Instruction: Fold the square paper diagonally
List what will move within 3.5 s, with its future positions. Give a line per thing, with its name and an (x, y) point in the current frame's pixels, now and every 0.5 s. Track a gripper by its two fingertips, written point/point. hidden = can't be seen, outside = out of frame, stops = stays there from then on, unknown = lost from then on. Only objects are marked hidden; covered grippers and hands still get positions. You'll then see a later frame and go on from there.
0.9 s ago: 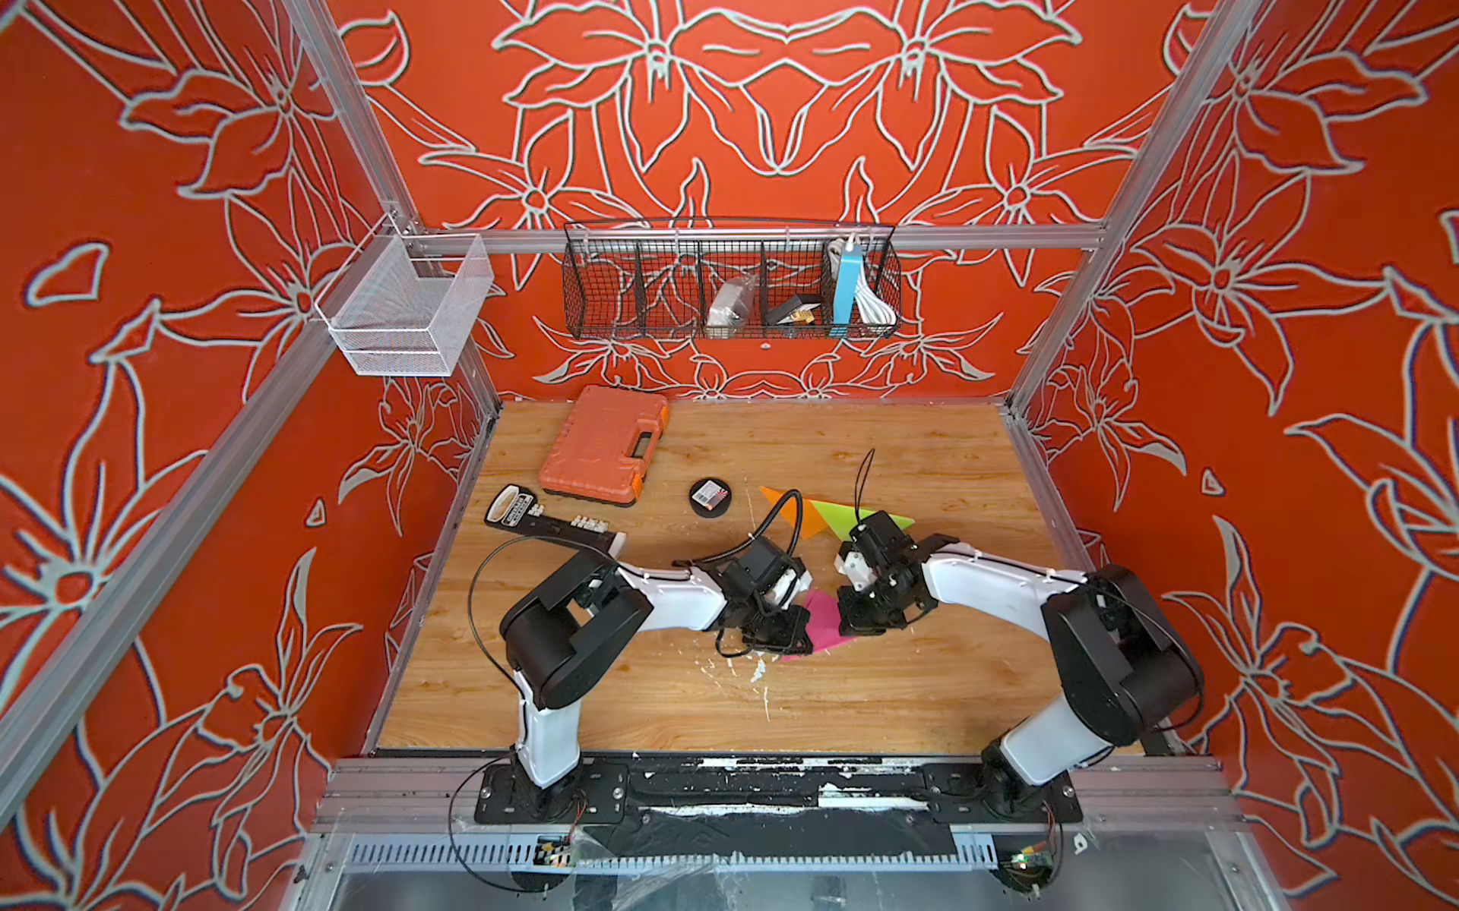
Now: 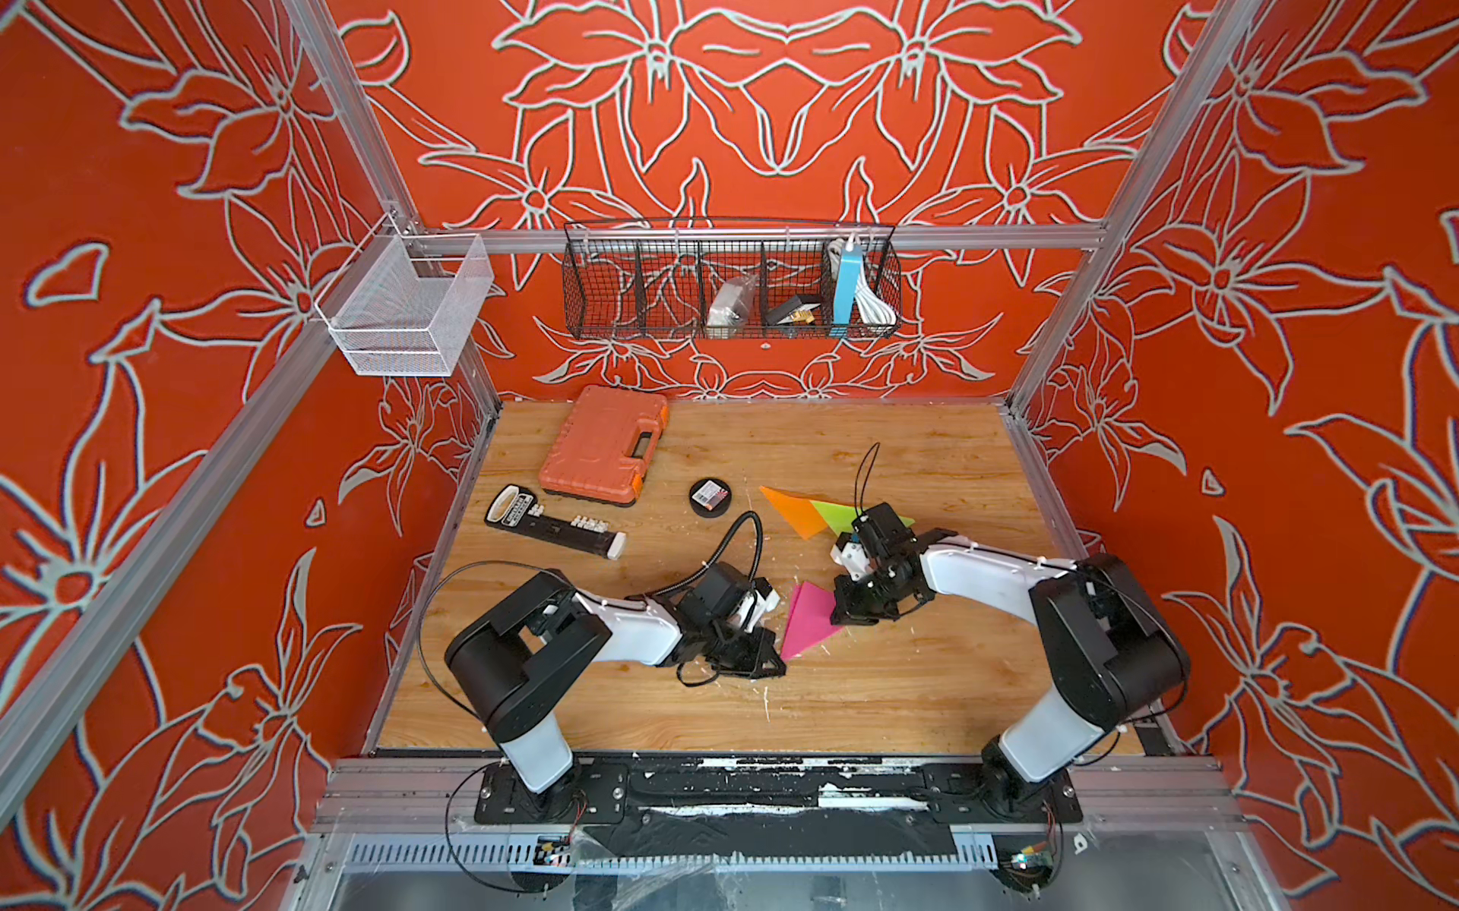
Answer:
robot's left gripper: (780, 675)/(780, 675) (742, 659)/(742, 659) (636, 551)/(636, 551) (575, 550)/(576, 550) (566, 542)/(580, 539) (563, 553)/(576, 550) (569, 541)/(592, 537) (557, 542)/(608, 534)
robot's right gripper: (835, 620)/(835, 620) (834, 585)/(835, 585) (901, 517)/(910, 519) (937, 525)/(974, 527) (936, 536)/(992, 537) stops

